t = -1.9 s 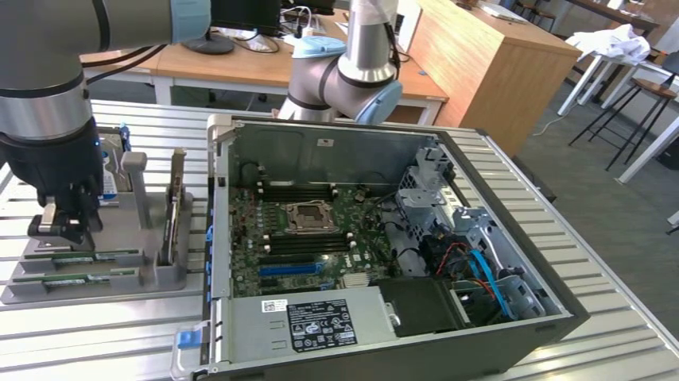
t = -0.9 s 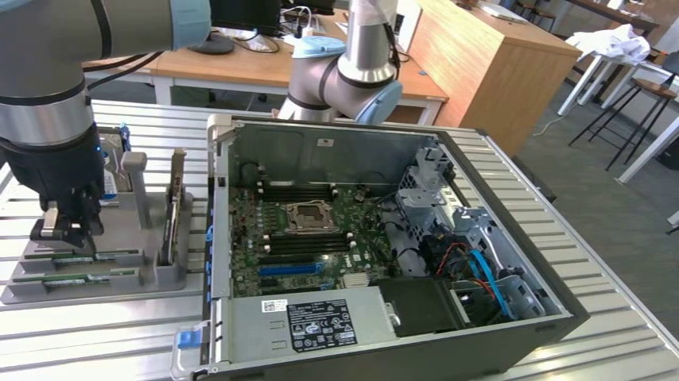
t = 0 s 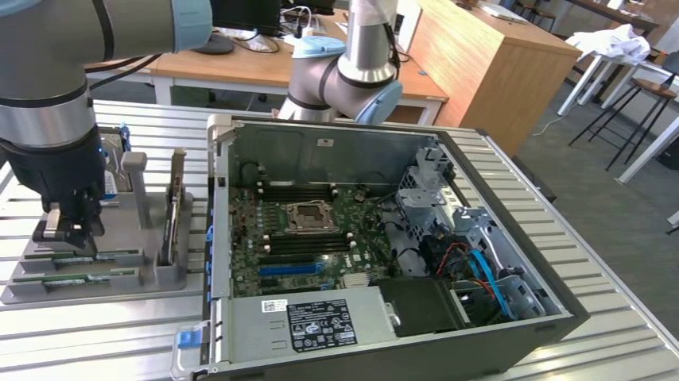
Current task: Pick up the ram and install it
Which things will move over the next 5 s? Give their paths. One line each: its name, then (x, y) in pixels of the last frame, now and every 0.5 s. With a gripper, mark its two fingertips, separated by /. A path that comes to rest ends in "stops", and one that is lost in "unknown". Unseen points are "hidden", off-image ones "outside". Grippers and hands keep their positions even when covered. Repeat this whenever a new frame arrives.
gripper: (94, 235)/(87, 253) (94, 236)/(87, 254) (94, 237)/(88, 255) (95, 238)/(88, 256) (95, 241)/(89, 258) (96, 243)/(90, 261) (96, 244)/(90, 261) (96, 246)/(89, 263) (96, 246)/(89, 263) (97, 248)/(90, 266) (98, 251)/(91, 269)

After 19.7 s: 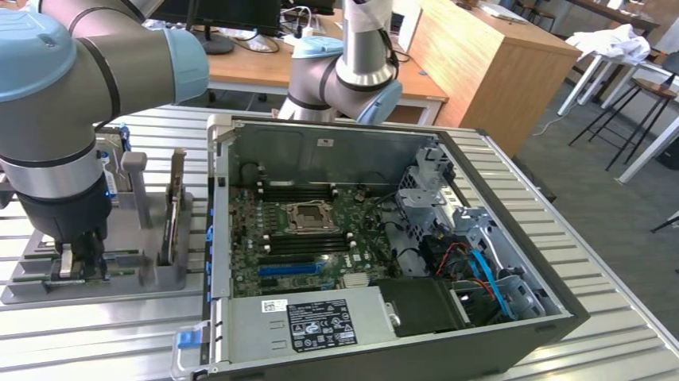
green RAM stick: (74, 278) (74, 278) (74, 278) (74, 278) (74, 278) (73, 276) (71, 271) (68, 265) (65, 257) (60, 248) (57, 239)
gripper: (97, 271)/(95, 278) (96, 274)/(96, 275) (97, 274)/(96, 275) (96, 274)/(96, 276) (96, 274)/(96, 276) (95, 272)/(95, 273) (93, 267)/(93, 268) (91, 260)/(90, 261) (88, 251)/(87, 253) (84, 243)/(84, 244) (81, 234)/(80, 235)

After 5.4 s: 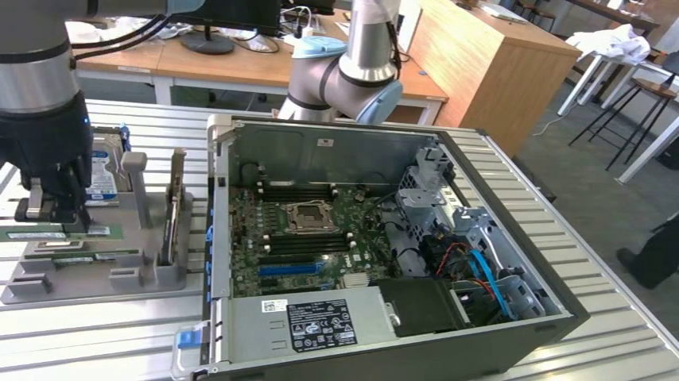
green RAM stick: (54, 232) (51, 224) (48, 215) (45, 206) (41, 197) (38, 189) (36, 182) (34, 176) (32, 172) (31, 169) (30, 165)
gripper: (78, 227)/(78, 229) (75, 219)/(75, 221) (72, 211)/(71, 212) (69, 203)/(68, 204) (65, 193)/(64, 195) (61, 184)/(61, 185) (58, 175)/(57, 176) (55, 168)/(55, 170) (53, 163)/(53, 164) stops

